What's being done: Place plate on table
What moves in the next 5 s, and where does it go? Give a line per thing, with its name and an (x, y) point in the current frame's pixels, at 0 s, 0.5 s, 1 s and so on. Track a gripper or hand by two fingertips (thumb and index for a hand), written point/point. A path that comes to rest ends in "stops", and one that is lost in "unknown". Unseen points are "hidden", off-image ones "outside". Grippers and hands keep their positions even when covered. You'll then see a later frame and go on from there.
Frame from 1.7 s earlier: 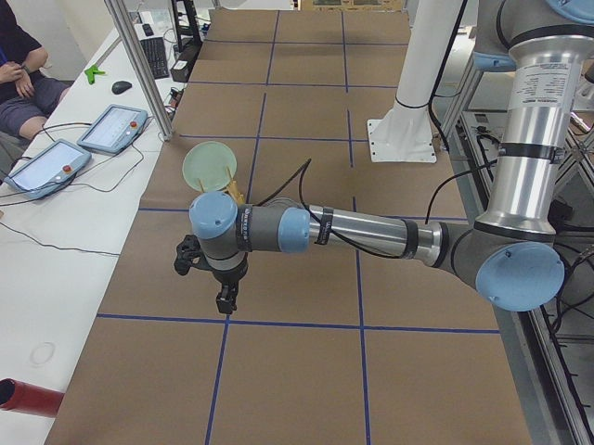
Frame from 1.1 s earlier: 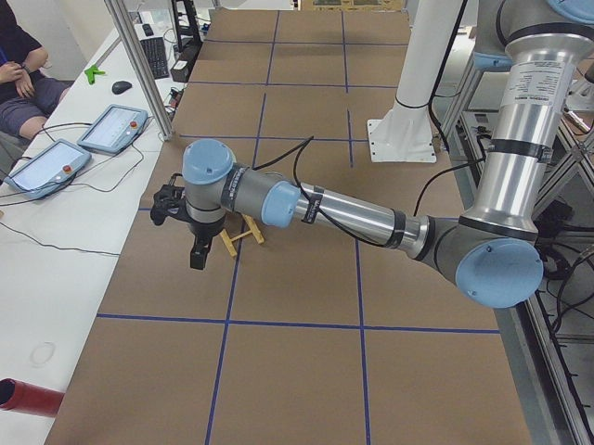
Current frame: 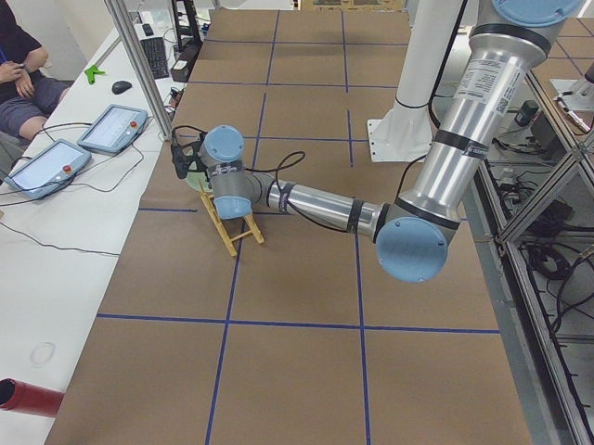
pale green plate: (210, 167) (209, 168) (209, 168) (210, 169) (213, 169) (214, 169) (213, 157) (212, 145) (215, 134) (232, 125) (249, 115)
wooden dish rack: (230, 214) (230, 214) (230, 214) (233, 211) (238, 206) stops
black robot gripper: (198, 174)/(204, 169) (202, 167)/(208, 161) (206, 159)/(212, 154) (209, 155)/(215, 150) (211, 154)/(215, 150) (212, 153)/(214, 150) (212, 141)/(215, 138) (212, 129)/(215, 126) (217, 118)/(220, 115) (236, 106)/(238, 104) (255, 95)/(257, 93)
human hand on the left: (19, 65)/(22, 71) (19, 64)/(22, 70) (19, 63)/(22, 69) (20, 63)/(23, 69) (22, 63)/(25, 69) (24, 63)/(28, 69) (28, 56)/(33, 63) (32, 49)/(39, 56) (36, 44)/(44, 52) (42, 47)/(49, 54) (49, 50)/(54, 57)
human hand on the right: (32, 90)/(27, 97) (32, 90)/(27, 97) (32, 90)/(27, 97) (32, 90)/(27, 97) (32, 90)/(28, 97) (33, 90)/(28, 97) (38, 69)/(38, 74) (43, 49)/(48, 52) (49, 34)/(56, 36) (54, 36)/(61, 38) (59, 38)/(67, 40)

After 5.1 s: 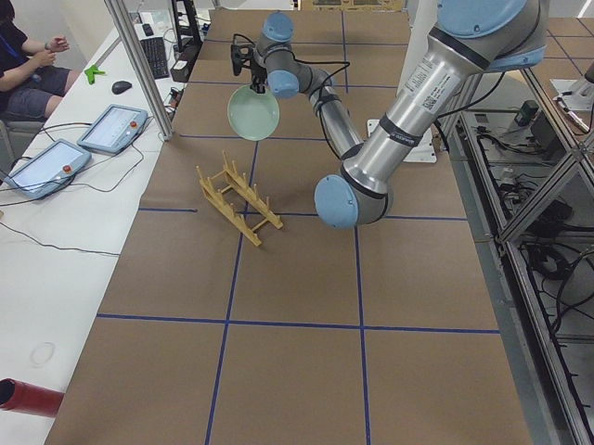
pale green plate: (253, 113) (271, 134) (279, 147) (281, 154) (284, 162) stops
black robot gripper: (259, 93)/(261, 90) (277, 117)/(278, 114) (282, 126)/(284, 123) (280, 127)/(282, 123) (277, 127)/(280, 122) (246, 156)/(246, 151) (213, 213)/(207, 208) (211, 258)/(205, 252) (226, 295)/(224, 290) (242, 332)/(242, 328) (249, 348)/(250, 344)
human hand on the right: (60, 38)/(68, 41) (64, 46)/(71, 49) (66, 50)/(73, 54) (67, 51)/(75, 55) (68, 52)/(76, 56) (67, 51)/(75, 55) (65, 48)/(72, 52) (63, 47)/(71, 51) stops

